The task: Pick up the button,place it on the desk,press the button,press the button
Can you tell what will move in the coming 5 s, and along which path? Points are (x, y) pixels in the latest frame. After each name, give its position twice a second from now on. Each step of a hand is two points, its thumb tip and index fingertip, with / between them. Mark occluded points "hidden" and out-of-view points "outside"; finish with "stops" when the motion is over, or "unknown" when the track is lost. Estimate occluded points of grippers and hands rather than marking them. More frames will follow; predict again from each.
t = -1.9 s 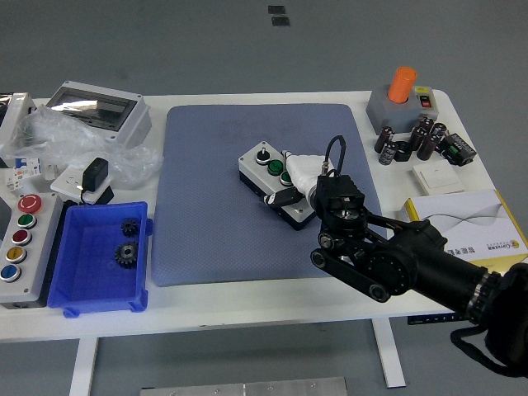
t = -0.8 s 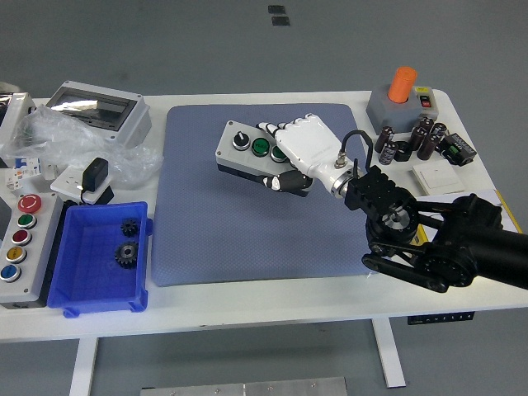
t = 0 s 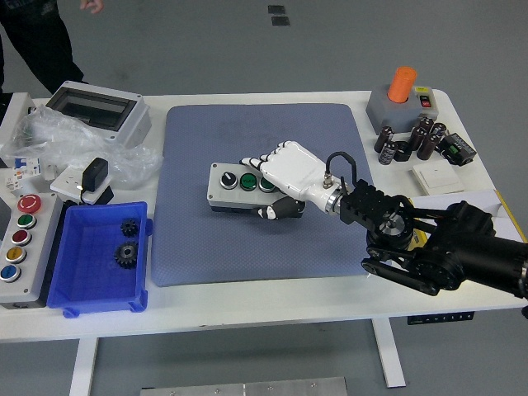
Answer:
grey four-button control box: (257, 190) (261, 195) (265, 196) (265, 193) (267, 191) stops
white five-fingered robot hand: (255, 212)/(242, 161) (257, 215)/(247, 166) (261, 216)/(252, 168) (264, 211)/(251, 162) (268, 208)/(252, 160) (273, 206)/(255, 157) (282, 206)/(258, 156) (292, 208)/(263, 158) (294, 207)/(267, 154) (294, 205)/(273, 150) (295, 205)/(277, 150)
bystander's hand: (82, 8)/(93, 12) (86, 21)/(101, 25) outside (186, 33)/(184, 40) (161, 55)/(166, 57) (68, 56)/(67, 58) outside outside outside outside outside

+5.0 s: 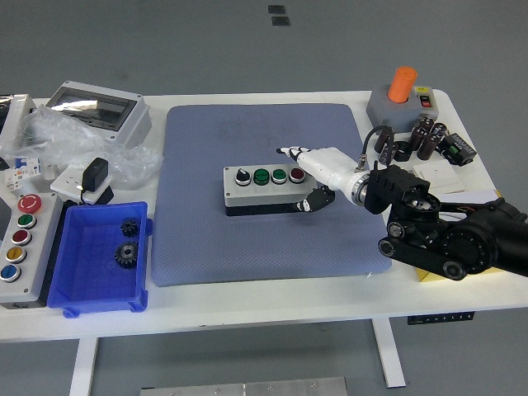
white five-fingered robot hand: (295, 205)/(277, 150) (297, 194)/(284, 135) (313, 195)/(308, 145) (319, 193)/(307, 157) (319, 192)/(302, 169) (319, 190)/(303, 169) (314, 195)/(299, 173) (316, 181)/(301, 158) (330, 162)/(320, 133) (373, 158)/(390, 105) (417, 145)/(437, 96)

